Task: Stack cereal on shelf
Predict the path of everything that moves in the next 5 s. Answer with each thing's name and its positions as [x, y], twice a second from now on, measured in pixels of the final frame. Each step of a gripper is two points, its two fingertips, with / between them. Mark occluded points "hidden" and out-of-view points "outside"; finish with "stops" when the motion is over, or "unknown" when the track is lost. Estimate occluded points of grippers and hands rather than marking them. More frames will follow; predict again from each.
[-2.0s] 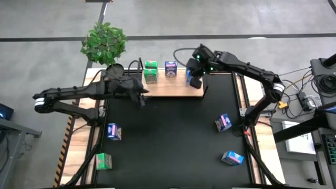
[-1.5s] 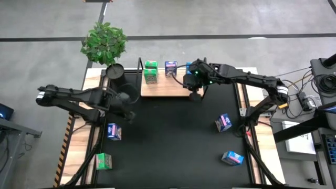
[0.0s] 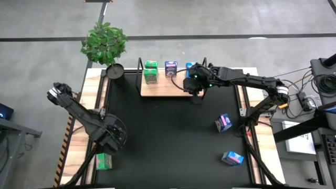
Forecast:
dark blue cereal box: hidden [115, 132] [134, 119] [152, 103] [169, 86] [172, 82] [171, 81] stops
robot's left gripper: [107, 128]/[116, 131] [109, 129]/[116, 132] [128, 117]/[132, 122] [159, 94]/[160, 101] [172, 79]/[172, 85] [173, 76]/[172, 82] [173, 75]/[172, 80] [172, 74]/[172, 81] [168, 76]/[168, 83] [162, 83]/[163, 89] [160, 83]/[161, 89]
robot's right gripper: [183, 91]/[183, 91] [184, 93]/[184, 93] [185, 93]/[185, 93] [187, 93]/[187, 93] [187, 92]/[187, 92] [187, 92]/[187, 92] [186, 92]/[186, 92] [186, 92]/[186, 92] [178, 90]/[178, 90] [174, 82]/[174, 82] [168, 73]/[168, 73]

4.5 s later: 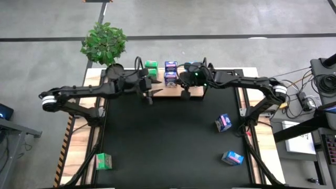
robot's left gripper: [162, 83]/[163, 89] [160, 83]/[161, 89] [158, 79]/[159, 84] stops
robot's right gripper: [174, 82]/[174, 82] [168, 73]/[168, 73] [169, 71]/[169, 71] [169, 77]/[169, 77] [170, 91]/[170, 91] [170, 86]/[170, 86] [170, 83]/[170, 83] stops

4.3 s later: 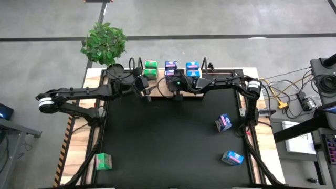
green cereal box: [104, 161] [104, 161] [104, 161] [104, 161] hidden hidden hidden hidden hidden [120, 148] hidden
robot's left gripper: [157, 79]/[159, 84] [157, 79]/[159, 84] [155, 84]/[157, 89] [140, 108]/[144, 111] [122, 138]/[128, 140] [100, 157]/[110, 158] [95, 157]/[105, 159] [95, 158]/[105, 160] [98, 157]/[105, 159] [125, 134]/[130, 138] [132, 132]/[136, 135]
robot's right gripper: [170, 82]/[170, 82] [170, 83]/[170, 82] [172, 83]/[172, 82] [178, 82]/[178, 82] stops

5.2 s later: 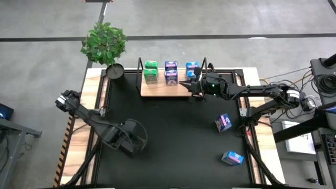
green cereal box: hidden hidden [130, 139] [130, 139] [132, 137] hidden [152, 93] [152, 91] [151, 87] stops
robot's left gripper: [132, 137]/[137, 140] [120, 142]/[131, 145] [123, 138]/[134, 141] [125, 139]/[134, 141] [127, 139]/[133, 141] [138, 124]/[143, 128] [150, 102]/[152, 108] [150, 85]/[150, 90] [150, 83]/[150, 88] stops

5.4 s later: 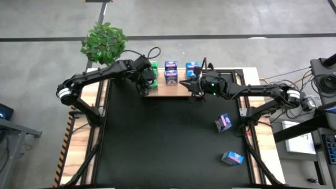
robot's left gripper: [151, 81]/[151, 88] [153, 77]/[154, 83] [148, 83]/[148, 85] [148, 88]/[148, 88] [148, 87]/[148, 87] [147, 86]/[147, 86] [147, 87]/[147, 87] [155, 95]/[155, 95] [158, 99]/[158, 99] [154, 95]/[154, 95] [154, 95]/[154, 95]
robot's right gripper: [179, 82]/[179, 82] [179, 82]/[179, 82] [179, 82]/[179, 82] [179, 82]/[179, 82] [179, 82]/[179, 82] [179, 82]/[179, 82] [179, 82]/[179, 82] [179, 86]/[179, 85] [180, 97]/[180, 97] [205, 106]/[205, 106] [220, 113]/[223, 111]

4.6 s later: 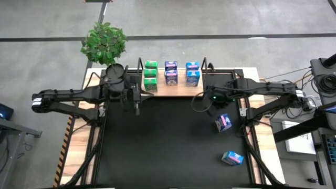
dark blue cereal box: [223, 123] [223, 123] [223, 123] [223, 123] [224, 122] [215, 119] [201, 113] [187, 104] [174, 91] [173, 87] [173, 85]
robot's right gripper: [212, 107]/[212, 107] [221, 115]/[226, 113] [223, 125]/[233, 120] [221, 124]/[229, 119] [222, 124]/[230, 119] [223, 123]/[228, 120] [212, 117]/[216, 114] [190, 104]/[193, 100] [179, 91]/[178, 86] [177, 87]/[176, 83] [177, 86]/[175, 79]

